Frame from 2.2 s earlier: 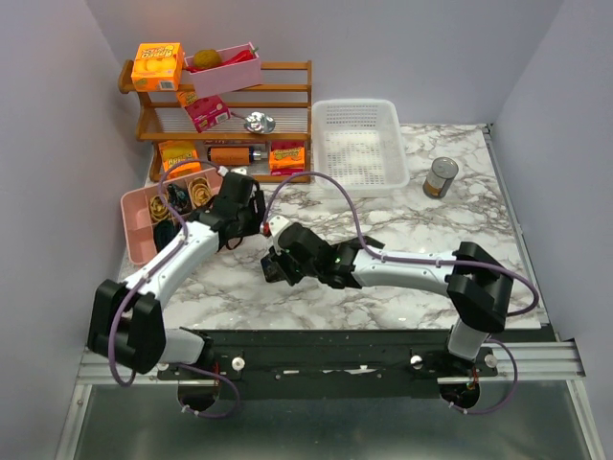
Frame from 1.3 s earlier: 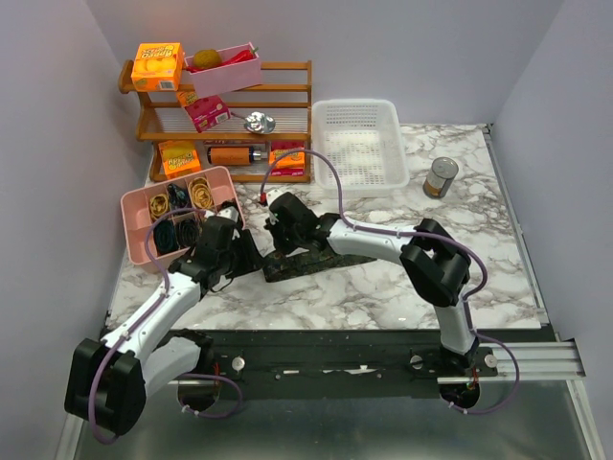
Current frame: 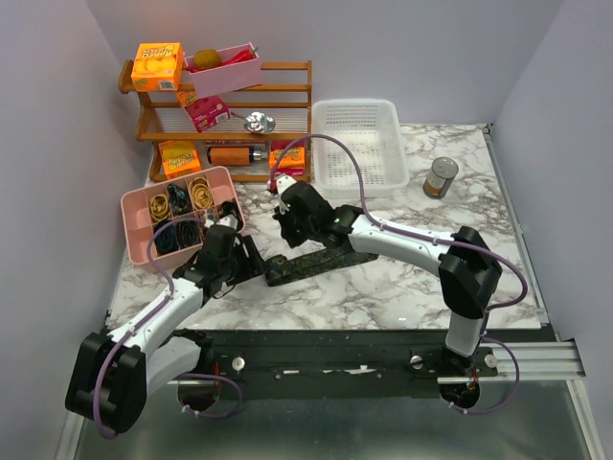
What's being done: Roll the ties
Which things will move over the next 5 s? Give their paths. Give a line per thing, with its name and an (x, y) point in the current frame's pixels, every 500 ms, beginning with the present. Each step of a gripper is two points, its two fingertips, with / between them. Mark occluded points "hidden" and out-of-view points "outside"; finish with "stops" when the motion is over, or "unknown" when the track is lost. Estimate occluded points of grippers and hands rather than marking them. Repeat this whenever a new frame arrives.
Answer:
dark patterned tie: (314, 264) (314, 264) (314, 264) (312, 264) (310, 264) (306, 265) (300, 266) stops
robot's left gripper: (249, 273)/(267, 266) (257, 274)/(273, 267) (259, 272)/(275, 265) (266, 270)/(279, 264) (270, 265)/(276, 263) (265, 266)/(271, 264) (250, 262)/(258, 260) (249, 268)/(257, 266) (252, 269)/(260, 268) (251, 265)/(259, 264) (243, 268)/(251, 268)
robot's right gripper: (282, 236)/(282, 236) (288, 259)/(288, 259) (286, 265)/(286, 265) (283, 263)/(283, 263) (283, 264)/(283, 264) (283, 265)/(283, 265) (281, 268)/(281, 268) (269, 276)/(269, 276) (267, 281)/(267, 281) (273, 277)/(273, 277) (306, 237)/(306, 237)

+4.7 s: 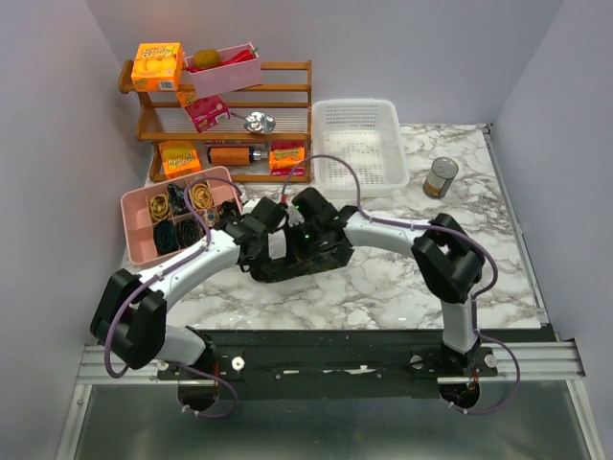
robot's left gripper: (251, 261)/(259, 260) (246, 268)/(254, 269) (258, 273)/(271, 277) (270, 272)/(291, 276) (263, 259)/(291, 259) (243, 273)/(270, 263) (253, 282)/(274, 271) (258, 278)/(274, 268) (264, 278)/(273, 272) (262, 272)/(270, 268) (252, 269)/(263, 265)
robot's right gripper: (287, 263)/(287, 263) (312, 242)/(312, 242) (314, 239)/(314, 239) (314, 240)/(314, 240) (306, 246)/(306, 246) (277, 267)/(277, 267) (276, 265)/(276, 265) (278, 268)/(278, 268) (277, 268)/(277, 268) (281, 262)/(281, 262) (284, 260)/(284, 260)

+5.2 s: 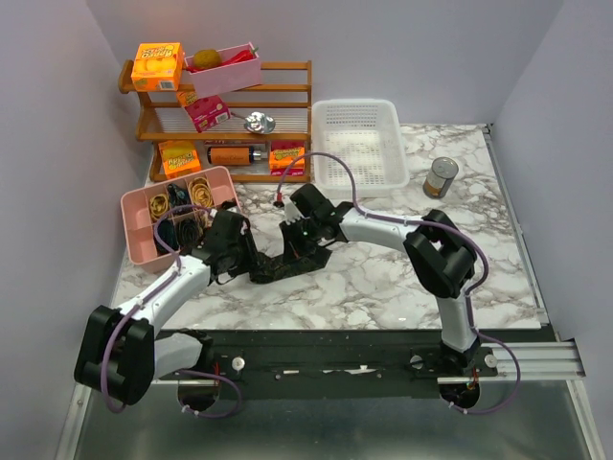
dark patterned tie: (288, 264) (286, 264) (280, 264) (273, 264) (269, 265) (271, 265) (273, 265) (273, 264) stops
robot's left gripper: (251, 268)/(262, 264) (252, 263)/(265, 261) (245, 262)/(258, 262) (240, 260)/(254, 261) (241, 261)/(253, 264) (253, 262)/(275, 268) (255, 246)/(285, 247) (230, 268)/(256, 256) (236, 275)/(255, 261) (245, 266)/(258, 257) (249, 261)/(258, 256)
robot's right gripper: (284, 262)/(284, 262) (276, 270)/(276, 270) (276, 271)/(276, 271) (301, 246)/(301, 246) (315, 244)/(315, 244) (317, 243)/(317, 243) (313, 244)/(313, 244) (269, 251)/(269, 251) (268, 261)/(268, 261) stops

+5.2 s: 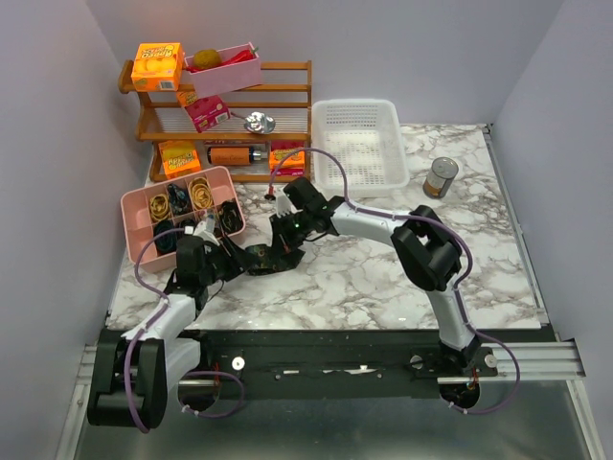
dark patterned tie: (272, 259) (272, 256) (273, 255) (273, 256) (273, 257) (275, 259) (278, 261) (282, 262) (286, 263) (292, 264) (294, 264)
robot's left gripper: (249, 261)/(258, 256) (250, 257)/(257, 253) (252, 255)/(261, 252) (246, 251)/(258, 248) (236, 253)/(260, 246) (281, 244)/(281, 244) (285, 257)/(285, 257) (279, 256)/(279, 256) (278, 257)/(278, 257) (284, 243)/(294, 244) (254, 250)/(279, 246)
robot's right gripper: (271, 257)/(271, 257) (284, 243)/(284, 243) (291, 256)/(291, 256) (292, 259)/(292, 259) (293, 260)/(293, 260) (293, 262)/(293, 262) (298, 266)/(298, 266) (307, 266)/(307, 266) (314, 265)/(314, 265) (322, 260)/(322, 260) (295, 249)/(295, 249)

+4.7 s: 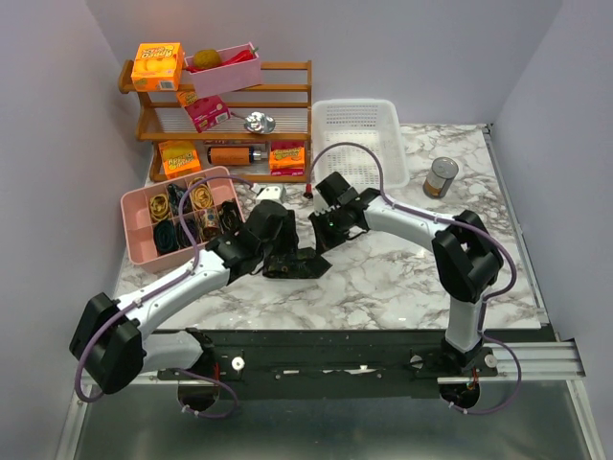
robot's left gripper: (278, 238)/(297, 238) (245, 259)/(267, 253) (258, 266)/(277, 259) (269, 261)/(283, 256) (273, 258)/(281, 255) (267, 253)/(275, 251) (261, 254)/(271, 254) (273, 256)/(285, 260) (284, 259)/(305, 266) (288, 244)/(314, 247) (264, 257)/(290, 251)
robot's right gripper: (317, 254)/(317, 254) (284, 248)/(284, 248) (286, 254)/(286, 254) (288, 255)/(288, 255) (289, 254)/(289, 254) (297, 249)/(297, 249) (327, 239)/(327, 239) (340, 239)/(340, 239) (344, 240)/(344, 240) (336, 242)/(336, 242) (298, 239)/(298, 239)

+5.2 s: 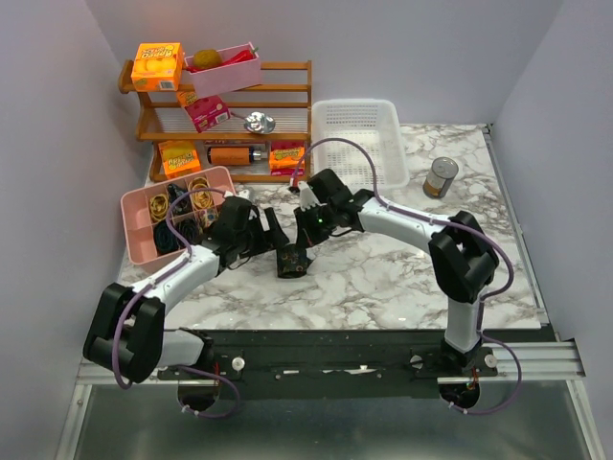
robot's left gripper: (264, 247)/(288, 240) (285, 234)/(289, 233) (296, 231)/(296, 231) (297, 240)/(297, 240) (296, 246)/(296, 246) (295, 248)/(295, 248) (274, 218)/(291, 215) (257, 232)/(281, 226) (266, 259)/(286, 250) (275, 263)/(291, 254) (269, 270)/(285, 260)
robot's right gripper: (297, 248)/(297, 248) (301, 249)/(301, 249) (297, 263)/(297, 263) (293, 277)/(293, 277) (294, 278)/(294, 278) (295, 275)/(295, 275) (293, 264)/(293, 264) (294, 252)/(294, 252) (300, 249)/(300, 249) (301, 252)/(301, 252) (297, 245)/(297, 245)

